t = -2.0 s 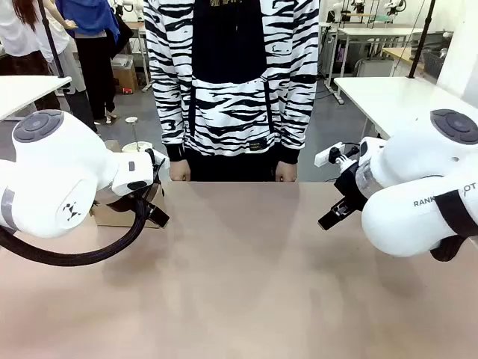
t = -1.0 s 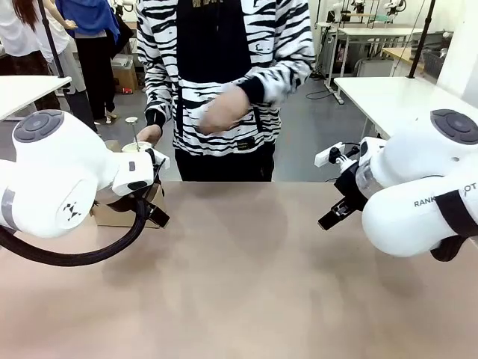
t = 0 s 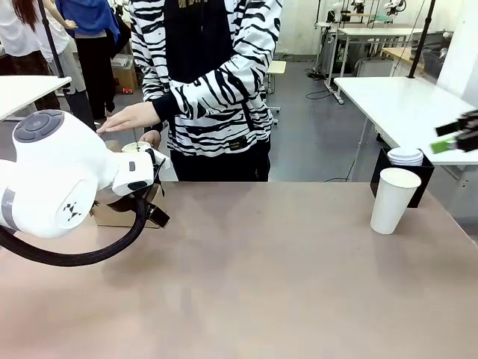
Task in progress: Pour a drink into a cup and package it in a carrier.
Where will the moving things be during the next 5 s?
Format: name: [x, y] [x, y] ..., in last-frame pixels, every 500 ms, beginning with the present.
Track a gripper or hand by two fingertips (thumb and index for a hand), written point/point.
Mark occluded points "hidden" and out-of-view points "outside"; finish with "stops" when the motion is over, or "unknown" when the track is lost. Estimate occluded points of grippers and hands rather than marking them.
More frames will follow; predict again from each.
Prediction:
glass French press: [143, 171] [143, 171] [143, 171] [143, 171] [143, 171] [143, 171] [143, 171] [159, 168] [204, 135] [224, 117] [215, 121]
hand on the left: [142, 141]/[149, 150] [142, 141]/[149, 150] [142, 141]/[149, 150] [142, 141]/[149, 150] [142, 141]/[149, 150] [143, 142]/[149, 150] [144, 143]/[149, 151] [160, 135]/[155, 146] [199, 107]/[193, 119] [213, 87]/[210, 102] [203, 89]/[201, 106]
hand on the right: [114, 126]/[97, 132] [116, 128]/[99, 134] [117, 131]/[101, 136] [118, 133]/[103, 138] [119, 136]/[105, 140] [125, 141]/[112, 144] [130, 144]/[116, 147] [143, 140]/[125, 144] [198, 104]/[182, 106] [225, 83]/[210, 83] [215, 86]/[200, 89]
robot's right gripper: [432, 132]/[426, 146] [445, 145]/[443, 157] [453, 154]/[454, 165] [468, 182]/[473, 198] [423, 200]/[428, 218] [417, 200]/[421, 218] [406, 194]/[407, 209] [393, 195]/[393, 211] [381, 194]/[382, 209] [376, 193]/[377, 207] [373, 194]/[374, 206]

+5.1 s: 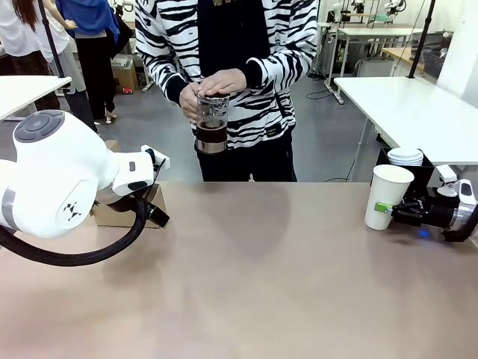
white paper cup: [387, 197] [367, 174] [324, 155] [302, 158] [300, 162] stops
glass French press: [212, 122] [216, 122] [226, 113] [240, 107] [256, 110] [269, 118] [273, 122] stops
hand on the left: [200, 90]/[198, 107] [204, 90]/[201, 106] [219, 82]/[214, 96] [231, 76]/[228, 90] [246, 81]/[244, 95] [266, 89]/[260, 103] [281, 94]/[270, 105] [287, 95]/[275, 105] [290, 94]/[279, 102] [295, 93]/[282, 100] [295, 92]/[283, 99]
hand on the right: [212, 87]/[197, 91] [216, 87]/[200, 89] [234, 79]/[219, 77] [252, 74]/[239, 69] [268, 76]/[256, 69] [280, 79]/[283, 87] [284, 84]/[299, 102] [285, 86]/[301, 106] stops
robot's right gripper: [373, 194]/[374, 206] [363, 176]/[362, 188] [309, 147]/[303, 155] [293, 158]/[286, 164] stops

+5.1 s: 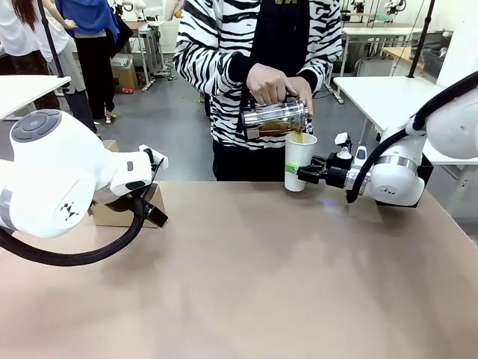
glass French press: [274, 119] [272, 125] [256, 130] [204, 144] [158, 163] [149, 172] stops
hand on the left: [295, 92]/[283, 99] [276, 99]/[268, 108] [245, 106]/[241, 118] [199, 117]/[195, 129] [164, 133]/[161, 142] [157, 146]/[161, 153] [171, 164]/[169, 169] [197, 181]/[191, 186] [210, 182]/[204, 189] [223, 179]/[217, 186] [253, 171]/[253, 179]
hand on the right: [287, 87]/[304, 107] [275, 86]/[291, 101] [249, 86]/[259, 99] [201, 104]/[197, 113] [161, 126]/[146, 131] [153, 136]/[137, 141] [212, 137]/[207, 145] outside [382, 139]/[395, 145] [389, 144]/[405, 148] [359, 102]/[377, 114]

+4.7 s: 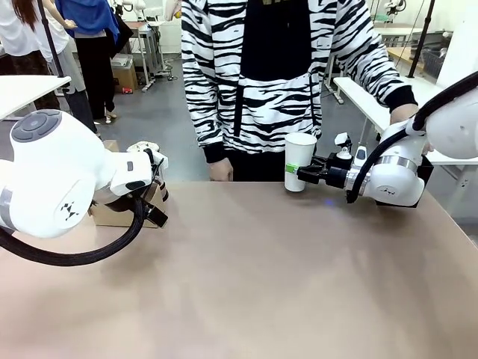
white paper cup: [300, 162] [300, 162] [300, 162] [299, 162] [299, 164] [299, 164] [300, 163] [301, 160] [302, 158] [309, 142] [346, 82]
white plastic lid: hidden [344, 85] [300, 138] [301, 139] [302, 141] [302, 142] [302, 140] [303, 137] [304, 135] [313, 117] [353, 47]
hand on the left: [232, 178]/[226, 185] [267, 167]/[271, 175] [282, 182]/[286, 194] [285, 180]/[287, 192] [287, 180]/[288, 191] [284, 178]/[284, 188] [260, 166]/[257, 171] [217, 157]/[219, 164] [175, 148]/[180, 156] [144, 141]/[152, 150] [156, 136]/[162, 146]
hand on the right: [394, 148]/[411, 150] [335, 72]/[355, 89] [294, 127]/[294, 141] [288, 132]/[293, 144] [285, 137]/[292, 147] [290, 134]/[298, 143] [313, 117]/[327, 130] [311, 135]/[322, 147] [309, 154]/[316, 164] [304, 173]/[310, 179] [301, 170]/[301, 177]
robot's right gripper: [293, 160]/[286, 167] [293, 160]/[286, 167] [293, 160]/[286, 167] [293, 160]/[286, 167] [293, 161]/[286, 168] [293, 162]/[286, 169] [293, 162]/[286, 168] [293, 162]/[286, 168] [293, 162]/[286, 168] [301, 143]/[295, 150] [338, 79]/[332, 85]

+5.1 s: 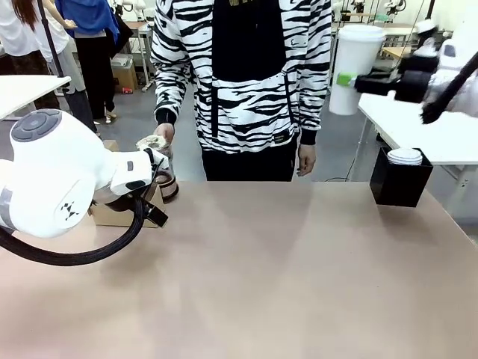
white paper cup: [354, 71] [367, 62] stops
glass French press: [160, 168] [233, 153] [300, 124] [353, 91] [383, 79] [406, 77] [408, 76] [411, 76] [413, 77] [416, 79] [418, 81]
white plastic lid: [361, 33] [377, 20] stops
hand on the left: [158, 135]/[164, 144] [223, 130]/[222, 143] [286, 108]/[285, 118] [332, 82]/[333, 91] outside outside outside outside outside outside [370, 99]/[369, 107]
hand on the right: [300, 168]/[300, 176] [289, 149]/[288, 156] [287, 136]/[288, 141] outside outside outside outside outside outside outside outside
robot's left gripper: [165, 224]/[139, 208] [165, 224]/[140, 208] [165, 224]/[140, 208] [161, 215]/[135, 199] [138, 161]/[105, 152] [123, 135]/[87, 132] [123, 150]/[89, 149] [122, 152]/[95, 151] [115, 155]/[108, 155] [115, 155]/[111, 155] [114, 155]/[113, 155]
robot's right gripper: [344, 70]/[339, 76] [353, 63]/[350, 69] stops

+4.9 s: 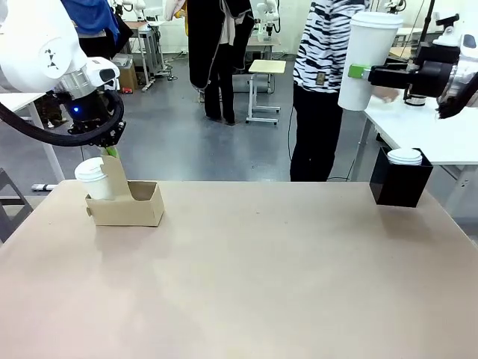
white paper cup: [367, 62] [367, 62] [367, 62] [367, 62] [367, 62] [367, 62] [367, 62] [367, 62] [367, 62] [359, 64] [327, 70]
white plastic lid: [377, 20] [377, 20] [377, 20] [377, 20] [377, 20] [377, 20] [377, 20] [377, 20] [377, 20] [369, 22] [335, 30]
cardboard cup carrier: [124, 196] [142, 187] [177, 182] [211, 211] [226, 226] [227, 228] [227, 228] [227, 228] [228, 225] stops
white lidded paper cup: [100, 187] [115, 178] [149, 170] [187, 198] [204, 214] [205, 217] stops
hand on the left: [390, 93]/[389, 102] [306, 116]/[302, 122] [283, 114]/[280, 120] outside outside outside [196, 156]/[195, 162] [203, 160]/[201, 166] [210, 166]/[208, 173] [209, 175]/[206, 181] [196, 177]/[191, 182]
hand on the right: outside [331, 104]/[329, 109] [326, 107]/[324, 113] [303, 113]/[302, 118] [292, 124]/[290, 129] [295, 136]/[291, 141] [285, 142]/[282, 148] [286, 152]/[283, 158] [296, 162]/[293, 168] [292, 164]/[292, 171] [290, 163]/[288, 171]
robot's left gripper: [114, 155]/[113, 155] [123, 143]/[122, 143] [165, 125]/[164, 125] [217, 158]/[217, 158] [237, 187]/[236, 187] [239, 187]/[238, 187] [239, 187]/[238, 187] [239, 187]/[238, 187] [256, 183]/[222, 182] [257, 168]/[228, 167] [226, 135]/[187, 131]
robot's right gripper: [353, 64]/[349, 70] [353, 64]/[349, 70] [353, 64]/[349, 69] [353, 64]/[349, 69] [353, 64]/[349, 69] [353, 64]/[349, 69] [353, 64]/[349, 69] [353, 64]/[349, 69] [353, 64]/[349, 69] [352, 65]/[348, 70] [301, 77]/[307, 85]

